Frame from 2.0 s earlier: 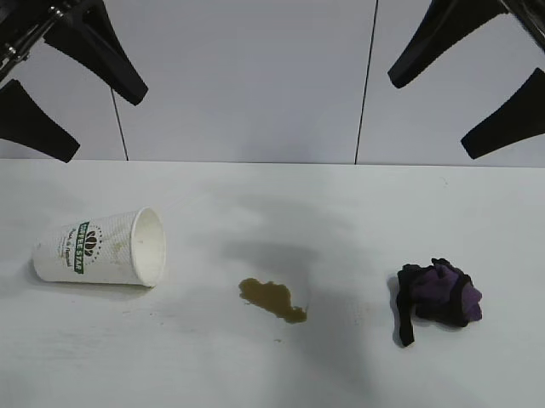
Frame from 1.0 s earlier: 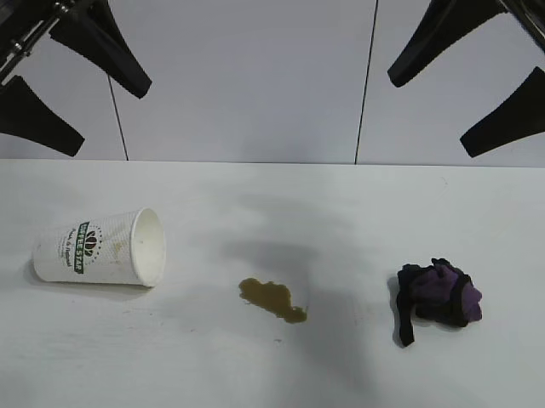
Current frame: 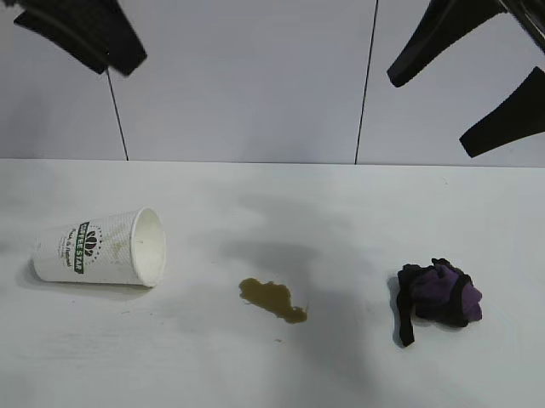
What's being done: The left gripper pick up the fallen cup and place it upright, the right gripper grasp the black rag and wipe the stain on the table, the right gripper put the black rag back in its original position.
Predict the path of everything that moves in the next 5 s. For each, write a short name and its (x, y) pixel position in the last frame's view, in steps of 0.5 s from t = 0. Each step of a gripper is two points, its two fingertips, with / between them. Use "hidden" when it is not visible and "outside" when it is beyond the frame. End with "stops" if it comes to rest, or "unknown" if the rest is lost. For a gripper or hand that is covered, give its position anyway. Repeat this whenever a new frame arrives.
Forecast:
white paper coffee cup: (103, 249) (103, 249) (103, 249) (105, 245) (113, 243) (124, 247) (123, 250) (126, 244) (173, 168) (127, 44) (135, 117)
robot's left gripper: (114, 79)/(125, 85) (154, 151)/(132, 192) (153, 201)/(128, 239) (129, 220)/(107, 256) (143, 230)/(124, 267) (158, 237)/(144, 275) (158, 248)/(144, 289) (157, 248)/(148, 281) (204, 137)/(216, 156) (144, 25)/(148, 16) (147, 92)/(152, 101)

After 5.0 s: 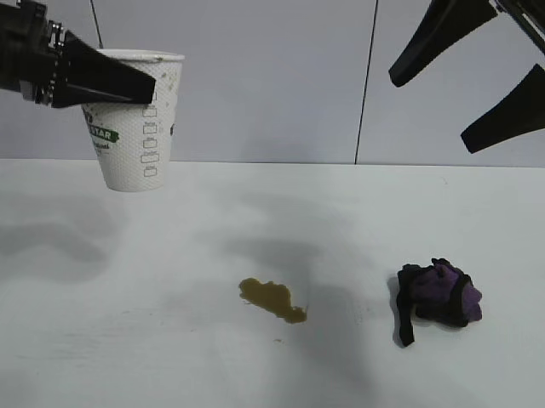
white paper coffee cup: (135, 117) (119, 195) (123, 224) (117, 225) (114, 228) (103, 229) stops
robot's left gripper: (147, 92)/(152, 101) (135, 176)/(144, 196) (140, 203)/(148, 222) (137, 200)/(149, 227) (132, 215)/(142, 243) (106, 208)/(114, 239) (50, 265)/(59, 293) outside outside stops

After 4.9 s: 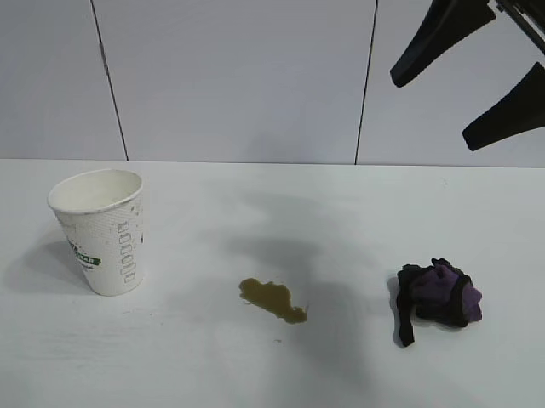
black and purple rag: (438, 296) (438, 296) (438, 296) (438, 296) (435, 295) (390, 297) (277, 282) (238, 295) (308, 308) (338, 321) (244, 335)
robot's right gripper: (413, 99)/(457, 137) (448, 139)/(494, 164) (458, 232)/(503, 239) (440, 285)/(482, 290) (421, 298)/(459, 294) (417, 285)/(425, 285) (260, 263)/(268, 262) (223, 278)/(230, 278) (280, 281)/(288, 279) (354, 307)/(362, 304) (238, 316)/(246, 315)

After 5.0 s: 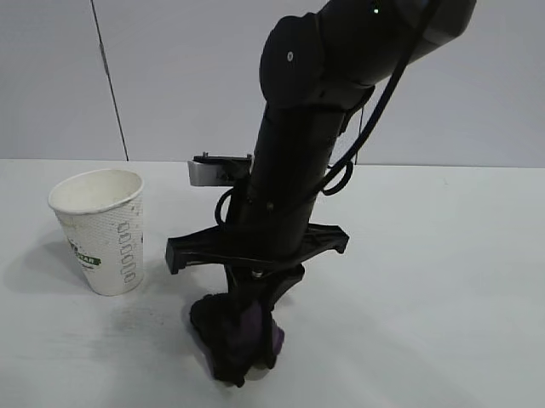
black and purple rag: (236, 336) (266, 291) (248, 281) (328, 291) (336, 293) (327, 287) stops
robot's right gripper: (243, 318)/(251, 316) (317, 274)/(325, 272) (224, 274)/(232, 274) (365, 263)/(372, 260) (291, 286)/(298, 285) (323, 275)/(342, 269) (371, 225)/(413, 219) outside outside stops

